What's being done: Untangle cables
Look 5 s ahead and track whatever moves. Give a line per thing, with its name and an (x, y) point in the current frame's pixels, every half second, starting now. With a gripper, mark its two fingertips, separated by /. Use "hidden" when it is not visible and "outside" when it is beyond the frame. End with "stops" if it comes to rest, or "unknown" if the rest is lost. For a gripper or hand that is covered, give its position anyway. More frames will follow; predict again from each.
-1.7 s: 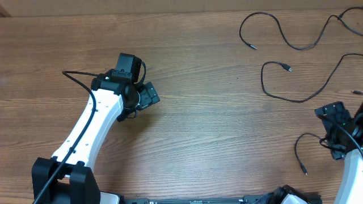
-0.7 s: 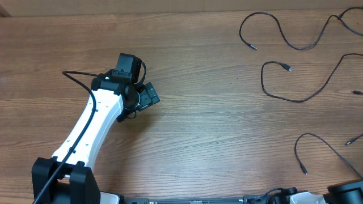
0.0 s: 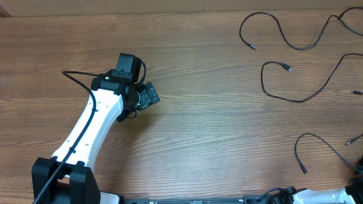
short black USB cable: (329, 147) (329, 146) (330, 140) (329, 135) stops
robot's right gripper: (361, 167)/(354, 190) outside/(361, 178) (357, 150)/(357, 156) (350, 140)/(350, 145) (345, 132)/(346, 143) (350, 122)/(353, 149) (347, 118)/(351, 148) (305, 122)/(314, 149) (286, 117)/(300, 141) (288, 125)/(297, 139) (287, 133)/(296, 145)

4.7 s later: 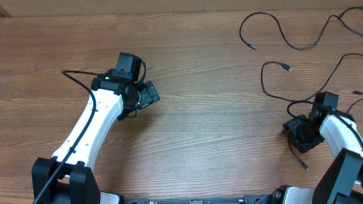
robot's right gripper: (285, 131)/(295, 145) (288, 134)/(295, 144) (289, 134)/(289, 134) (288, 126)/(288, 126) (286, 119)/(286, 119) (284, 118)/(284, 118) (287, 109)/(294, 117) (291, 109)/(299, 119) (287, 109)/(302, 121) (256, 117)/(284, 130) (258, 148)/(289, 159)

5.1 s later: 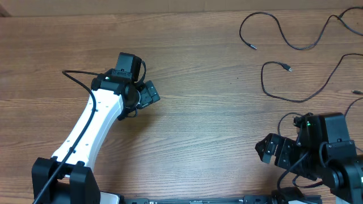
robot's right gripper: (258, 149)/(289, 159) (258, 136)/(289, 144) (264, 129)/(295, 131) (273, 146)/(307, 142) (264, 130)/(295, 123) (251, 122)/(280, 112) (246, 125)/(274, 113) (250, 119)/(279, 110) (252, 117)/(282, 110) (258, 116)/(288, 112) (261, 115)/(291, 112)

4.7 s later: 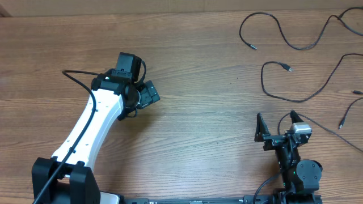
robot's left gripper: (129, 111)/(153, 98) (129, 111)/(153, 98) (129, 111)/(153, 98) (129, 111)/(153, 98) (129, 111)/(153, 98) (129, 111)/(153, 98) (128, 114)/(152, 101) (120, 105)/(146, 93) (116, 117)/(143, 108) (113, 130)/(140, 121) (112, 134)/(140, 129)

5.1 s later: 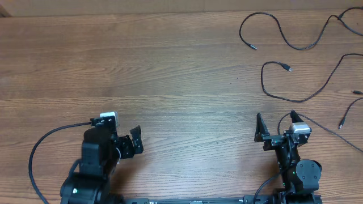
robot's left gripper: (110, 133)/(139, 129) (107, 130)/(137, 129) (107, 129)/(136, 129) (110, 123)/(139, 125) (107, 123)/(136, 124) (107, 120)/(136, 122) (105, 120)/(133, 120) (100, 118)/(128, 117) (98, 120)/(127, 118) (90, 122)/(121, 118) (90, 122)/(121, 118)

